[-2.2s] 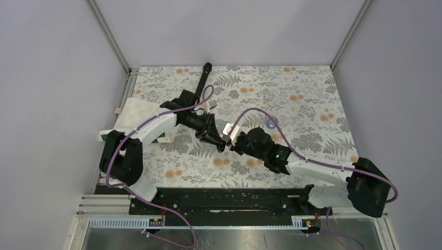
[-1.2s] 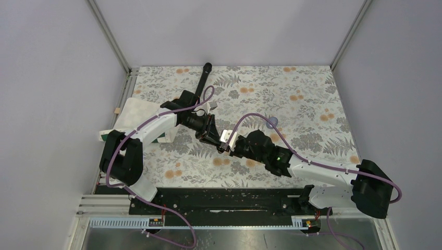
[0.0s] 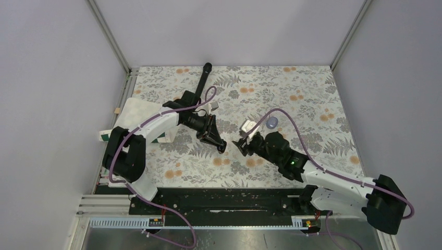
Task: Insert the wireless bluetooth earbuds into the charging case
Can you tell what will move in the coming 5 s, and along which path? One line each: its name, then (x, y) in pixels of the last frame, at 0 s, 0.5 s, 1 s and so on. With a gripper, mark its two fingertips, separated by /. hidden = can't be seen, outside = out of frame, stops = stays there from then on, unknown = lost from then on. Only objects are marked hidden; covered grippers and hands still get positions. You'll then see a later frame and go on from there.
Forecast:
black charging case: (222, 147) (223, 158) (220, 155) (218, 154) (215, 152) (214, 151) (214, 151) (214, 151) (215, 151) (215, 151) (219, 146)
black earbud: hidden (242, 140) (242, 140) (242, 140) hidden hidden hidden hidden hidden (228, 139) (227, 138)
robot's left gripper: (221, 145)/(223, 144) (222, 156)/(224, 157) (219, 152)/(221, 154) (217, 153)/(218, 155) (214, 151)/(216, 153) (213, 150)/(215, 152) (213, 150)/(215, 151) (213, 150)/(215, 152) (213, 149)/(215, 151) (215, 150)/(217, 151) (219, 140)/(221, 140)
robot's right gripper: (233, 141)/(239, 132) (253, 138)/(263, 135) (250, 141)/(259, 138) (243, 134)/(250, 132) (238, 142)/(245, 138) (236, 142)/(243, 138) (238, 143)/(244, 139) (239, 141)/(242, 140) (238, 133)/(241, 132) (228, 140)/(229, 139) (226, 136)/(227, 136)

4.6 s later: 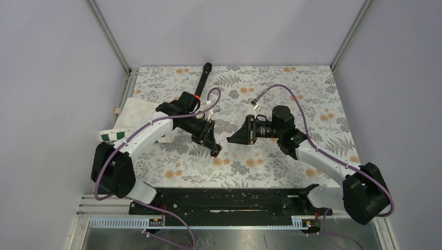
black charging case: (215, 151) (220, 145) (223, 141) (223, 141) (224, 141) (224, 140) (224, 139) stops
robot's left gripper: (215, 149)/(217, 150) (220, 140)/(222, 140) (222, 139)/(223, 138) (222, 139)/(223, 138) (223, 139)/(224, 138) (222, 137)/(223, 136) stops

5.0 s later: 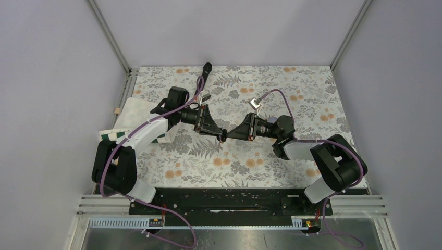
black charging case: (222, 136) (222, 136) (222, 136) (222, 137) (222, 138) (222, 138) (223, 139) (224, 139) (225, 141) (224, 147) (224, 152)
black earbud: (226, 135) (225, 135) (224, 135) (224, 135) (224, 135) (224, 135) (226, 138) (241, 154) (254, 165) stops
robot's left gripper: (221, 134)/(222, 133) (221, 134)/(222, 133) (221, 134)/(222, 133) (220, 137)/(221, 135) (220, 137)/(222, 136) (221, 136)/(222, 135) (222, 137)/(223, 135) (222, 138)/(223, 136) (223, 139)/(224, 137) (221, 146)/(222, 145) (223, 151)/(225, 150)
robot's right gripper: (227, 134)/(226, 134) (227, 135)/(226, 134) (225, 134)/(225, 135) (224, 134)/(224, 135) (224, 133)/(224, 135) (225, 132)/(224, 134) (225, 132)/(225, 134) (226, 132)/(226, 134) (230, 130)/(230, 132) (257, 137)/(261, 139) (260, 170)/(269, 171)

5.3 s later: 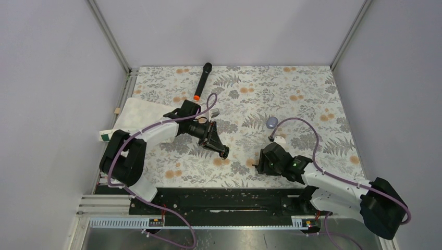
robot's right gripper: (258, 169)/(267, 169) (254, 166)/(261, 166) (256, 166)/(260, 166) (258, 158)/(262, 157) (252, 150)/(256, 148) (239, 146)/(242, 144) (236, 148)/(239, 146) (234, 147)/(236, 145) stops

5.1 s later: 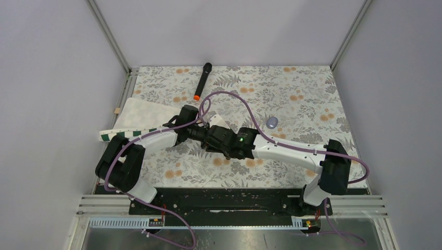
robot's right gripper: (230, 147)/(234, 144) (231, 148)/(234, 146) (232, 149)/(235, 146) (231, 150)/(235, 146) (230, 154)/(237, 149) (258, 160)/(265, 160) (254, 169)/(263, 170) (256, 173)/(264, 174) (257, 174)/(262, 174) (257, 173)/(261, 174) (242, 168)/(246, 167)

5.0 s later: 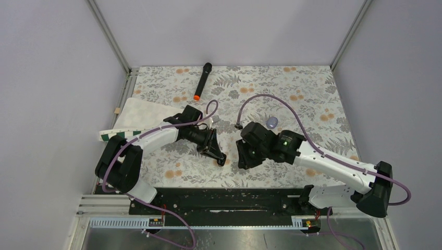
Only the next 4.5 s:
robot's right gripper: (240, 166)/(243, 164) (233, 166)/(236, 165) (227, 164)/(230, 163) (226, 164)/(229, 163) (226, 163)/(229, 162) (227, 161)/(230, 160) (226, 161)/(229, 160) (226, 160)/(229, 159) stops

